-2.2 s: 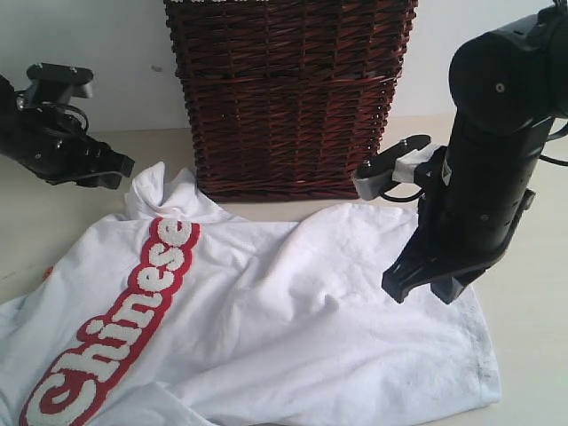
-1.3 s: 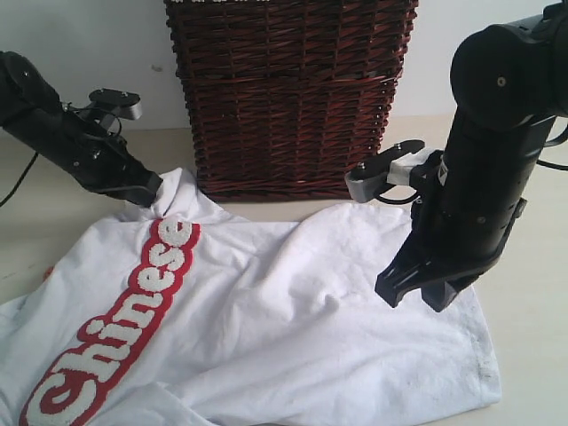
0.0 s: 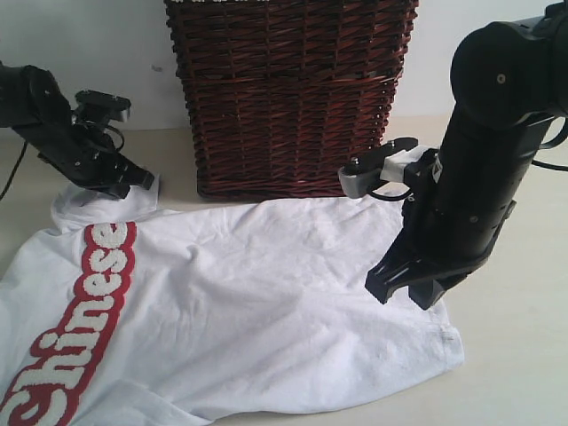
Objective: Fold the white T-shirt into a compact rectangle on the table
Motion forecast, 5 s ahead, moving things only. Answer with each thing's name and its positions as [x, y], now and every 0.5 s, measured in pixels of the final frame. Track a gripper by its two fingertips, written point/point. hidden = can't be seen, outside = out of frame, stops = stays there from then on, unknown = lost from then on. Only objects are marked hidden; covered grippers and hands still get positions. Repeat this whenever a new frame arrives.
white T-shirt with red lettering: [206, 309] [206, 309] [208, 309] [210, 308] [211, 308] [211, 308] [212, 308] [208, 307] [184, 299] [162, 293] [162, 293]
robot's left gripper: [125, 194]/[126, 194] [161, 194]/[161, 194] [160, 154]/[160, 154] [108, 152]/[109, 152] [119, 152]/[119, 152] [251, 266]/[262, 287] [310, 361]/outside [308, 405]/[308, 408] [282, 276]/[284, 277] [183, 257]/[206, 261] [186, 251]/[213, 253]
robot's right gripper: [414, 307]/[415, 307] [414, 307]/[414, 307] [394, 368]/[401, 358] [400, 396]/[412, 378] [412, 346]/[412, 346] [499, 223]/[499, 223] [519, 145]/[522, 144] [510, 158]/[512, 157] [498, 167]/[500, 165] [465, 207]/[467, 205] [334, 404]/[347, 366]

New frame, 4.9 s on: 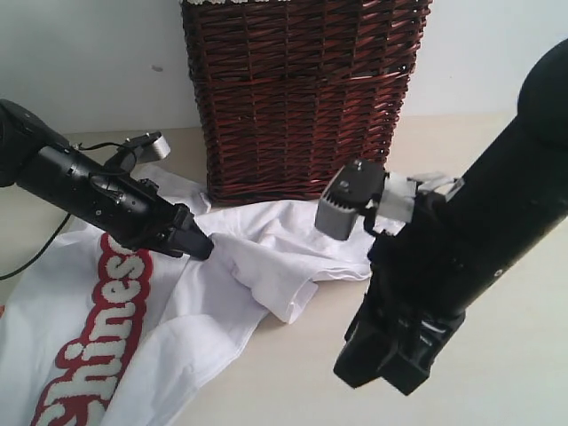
white T-shirt with red lettering: [162, 293] [162, 293] [162, 292] [162, 293] [162, 293] [162, 293] [162, 293] [165, 294] [185, 301] [241, 326] [248, 329]
robot's left gripper: [185, 252]/[212, 254] [192, 252]/[219, 252] [199, 260]/[224, 259] [169, 221]/[196, 225] [162, 211]/[190, 214] [164, 206]/[193, 208] [163, 204]/[192, 206] [165, 202]/[194, 203] [168, 201]/[196, 200] stops
robot's right gripper: [335, 387]/[348, 352] [325, 274]/[346, 246] [331, 193]/[357, 170] [340, 193]/[369, 179] [304, 336]/[329, 320] [281, 306]/[309, 293] [285, 311]/[288, 309] [321, 272]/[323, 270] [399, 264]/[401, 262] outside [525, 385]/[556, 352]

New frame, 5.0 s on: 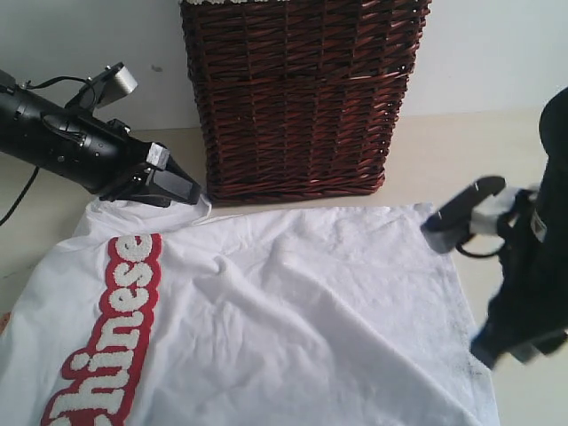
white T-shirt with red lettering: [248, 329] [248, 329] [280, 324] [288, 322] stops
robot's left gripper: [172, 201]/[200, 198] [131, 188]/[144, 190] [99, 155]/[100, 155] [134, 171]/[145, 174] [133, 329]/[147, 347] outside outside outside outside [109, 367]/[131, 394] [79, 302]/[80, 302]
robot's right gripper: [525, 385]/[556, 352] [414, 255]/[415, 255] [463, 229]/[463, 229] [451, 168]/[451, 168] [482, 119]/[483, 119] [471, 102]/[472, 102] [470, 101]/[471, 101] [470, 100]/[471, 100] [470, 100]/[471, 100] [463, 128]/[463, 128] [455, 182]/[455, 182]

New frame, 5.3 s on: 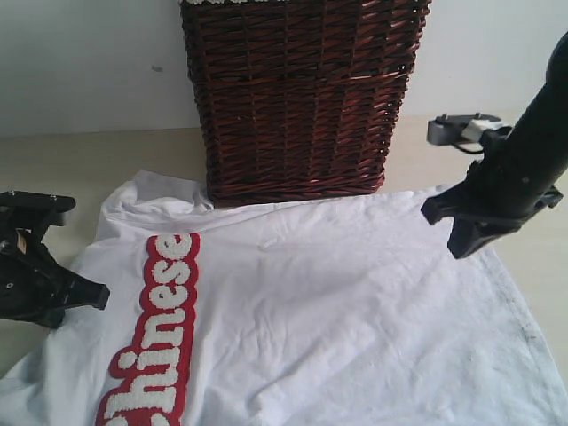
white T-shirt with red lettering: [288, 324] [296, 324] [304, 325] [300, 328] [283, 328] [282, 324] [295, 320] stops
robot's left gripper: [60, 320]/[61, 320] [75, 236]/[107, 240] [135, 208]/[162, 212] [108, 225]/[135, 225] [60, 206]/[88, 204] [70, 217]/[98, 213] [94, 217]/[119, 211] [226, 244]/[246, 252] outside outside outside
robot's right gripper: [451, 255]/[451, 255] [471, 317]/[471, 317] [488, 320]/[488, 320] [502, 327]/[502, 327] [429, 328]/[430, 328] [425, 248]/[434, 245] [445, 229]/[454, 226] [449, 153]/[459, 150] [444, 129]/[455, 127] [444, 130]/[455, 128] [438, 179]/[447, 177]

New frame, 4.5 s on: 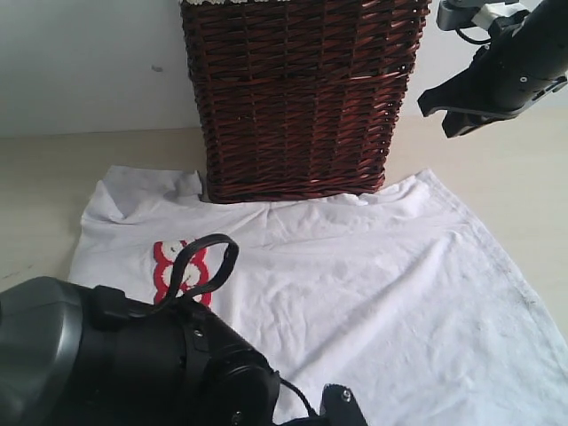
white T-shirt with red lettering: [300, 320] [297, 323] [295, 332] [294, 337] [294, 337] [294, 337] [291, 335] stops
robot's left gripper: outside outside outside outside [78, 248]/[79, 248] [106, 219]/[106, 219] [116, 208]/[117, 208] [120, 200]/[120, 200] [109, 147]/[110, 147] [69, 178]/[70, 178] [85, 252]/[85, 252]
robot's right gripper: [444, 130]/[455, 128] [438, 179]/[447, 177] [436, 225]/[445, 223] [442, 236]/[450, 233] [445, 233]/[445, 233] [444, 233]/[444, 232] [445, 235]/[445, 235] [445, 235]/[446, 235] [446, 182]/[447, 182] [473, 209]/[474, 209] [476, 273]/[476, 273]

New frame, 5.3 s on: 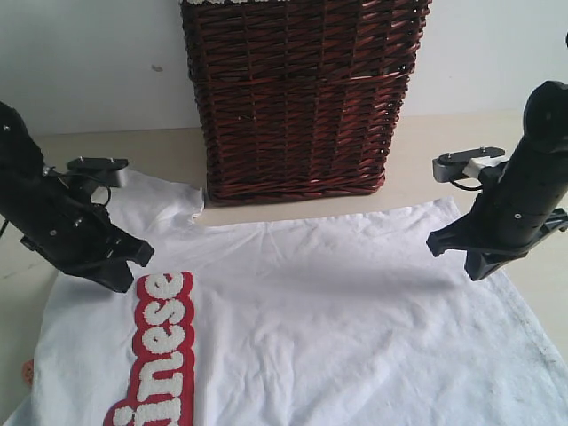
white T-shirt with red lettering: [288, 334] [289, 331] [290, 329] [291, 328] [291, 328] [291, 328] [289, 327] [284, 326] [280, 325] [271, 326] [265, 328]
robot's left gripper: [128, 285]/[128, 286] [137, 275]/[137, 275] [141, 258]/[142, 258] [143, 243]/[143, 243] [128, 226]/[129, 226] [37, 238]/[38, 238] [1, 384]/[34, 382] [4, 414]/[23, 413] outside outside outside
robot's right gripper: [471, 276]/[471, 276] [464, 271]/[464, 271] [457, 273]/[458, 273] [464, 272]/[465, 272] [464, 234]/[464, 234] [460, 201]/[460, 201] [439, 203]/[439, 203] [429, 202]/[430, 202] stops

